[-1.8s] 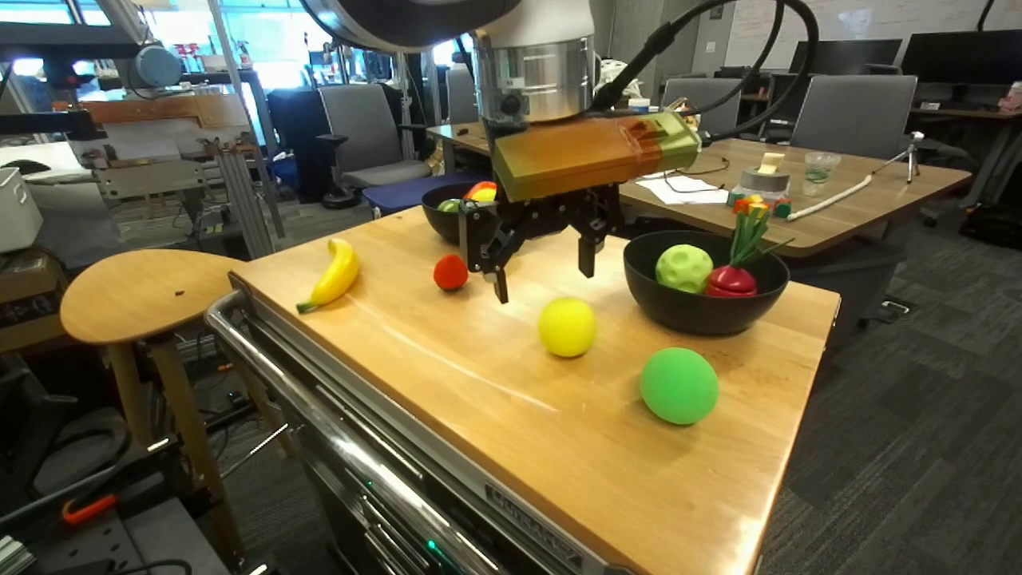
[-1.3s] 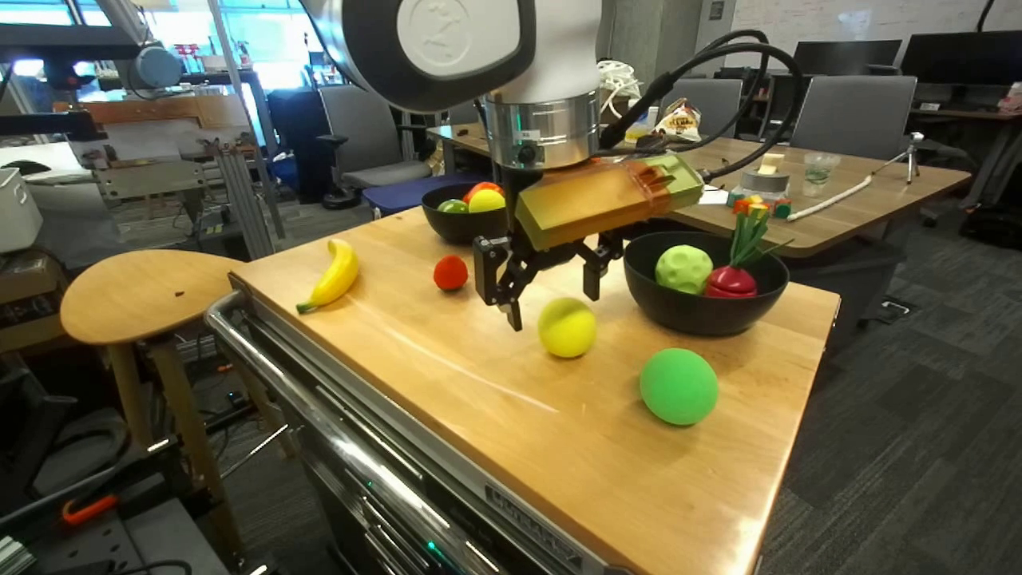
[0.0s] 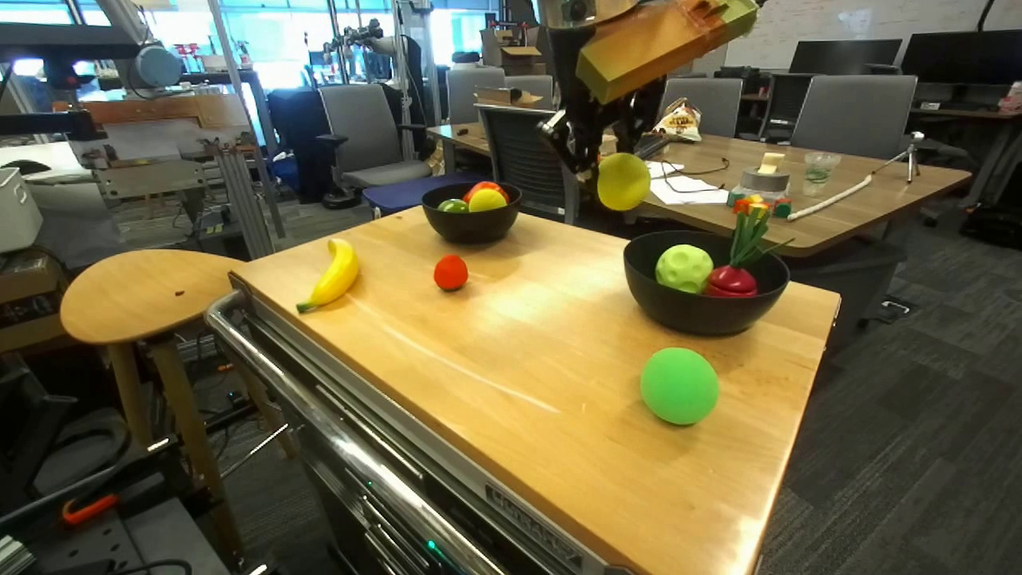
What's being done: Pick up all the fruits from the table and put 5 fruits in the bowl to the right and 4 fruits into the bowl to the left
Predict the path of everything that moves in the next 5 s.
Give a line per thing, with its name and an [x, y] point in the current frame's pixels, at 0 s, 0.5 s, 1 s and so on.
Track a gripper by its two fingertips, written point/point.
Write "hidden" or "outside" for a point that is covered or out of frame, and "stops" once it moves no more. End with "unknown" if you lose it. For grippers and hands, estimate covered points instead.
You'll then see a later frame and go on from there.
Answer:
yellow lemon: [623, 182] [682, 234] [685, 292] [684, 294] [683, 294] hidden hidden hidden hidden hidden [683, 294]
green ball: [679, 385] [679, 385] [679, 385] [679, 385] [679, 385] [679, 385] [679, 385] [677, 383] [648, 358] [573, 305] [484, 199]
gripper: [624, 176]/[595, 193] [684, 226]/[653, 241] [708, 202]/[642, 232] [747, 166]/[651, 197] [745, 241]/[622, 250] [785, 252]/[665, 286] [763, 337]/[648, 363] [740, 406]/[635, 419] [681, 385]/[627, 389] [593, 329]/[547, 335] [497, 207]/[465, 221]

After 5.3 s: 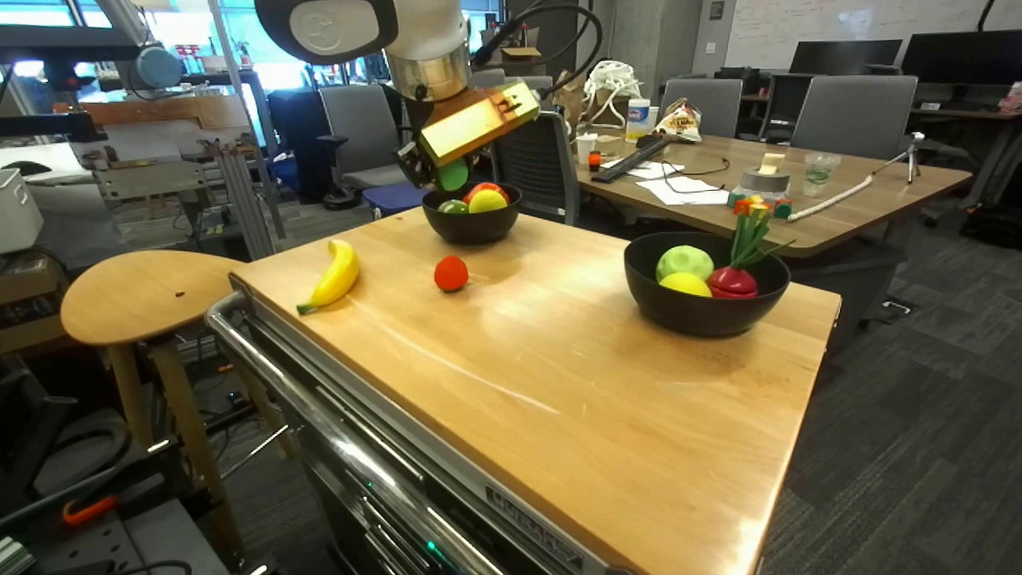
yellow banana: [335, 275] [335, 275] [335, 275] [335, 275] [335, 275] [335, 275] [335, 275] [335, 275] [336, 275] [363, 249] [449, 193]
gripper: [466, 178]/[440, 193] [459, 168]/[441, 186] [488, 162]/[460, 191] [533, 114]/[495, 143] [588, 106]/[535, 133] [515, 192]/[451, 203] [406, 209]/[341, 216] [364, 214]/[298, 224] [371, 250]/[311, 263] [370, 269]/[344, 276] [455, 178]/[432, 190]

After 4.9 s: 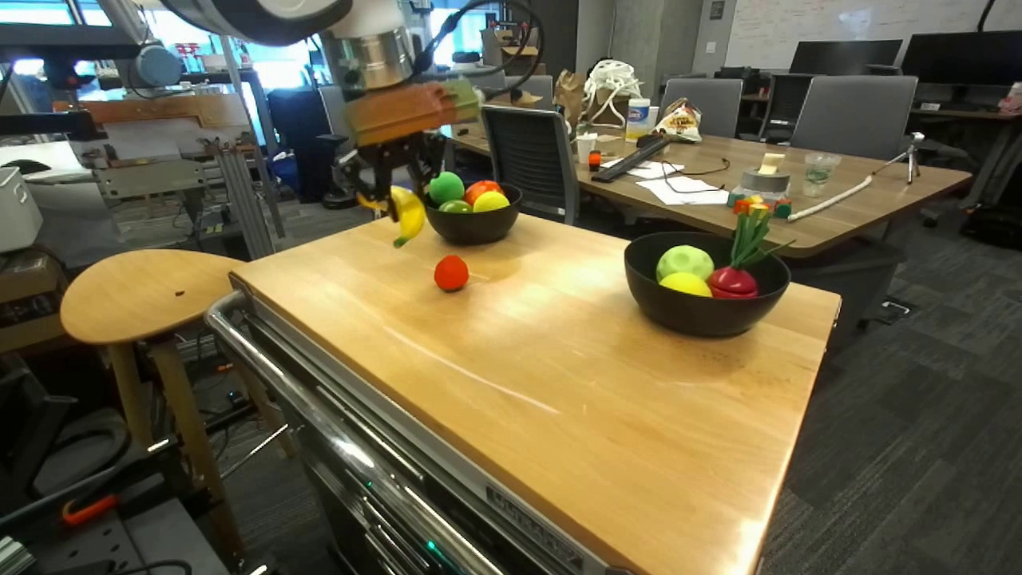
yellow banana: [401, 209] [581, 149] [671, 155] [681, 215] [703, 236] [690, 243] stops
small red fruit: [450, 273] [450, 273] [450, 273] [450, 273] [450, 273] [450, 273] [450, 273] [450, 273] [448, 273] [447, 273] [504, 247]
gripper: [419, 211]/[394, 221] [596, 107]/[571, 128] [703, 163]/[676, 187] [698, 208]/[673, 228] [708, 205]/[669, 238] [560, 119]/[515, 151] [506, 129]/[456, 154] [490, 206]/[433, 230] [470, 249]/[411, 275] [459, 271]/[426, 287] [470, 251]/[441, 267]

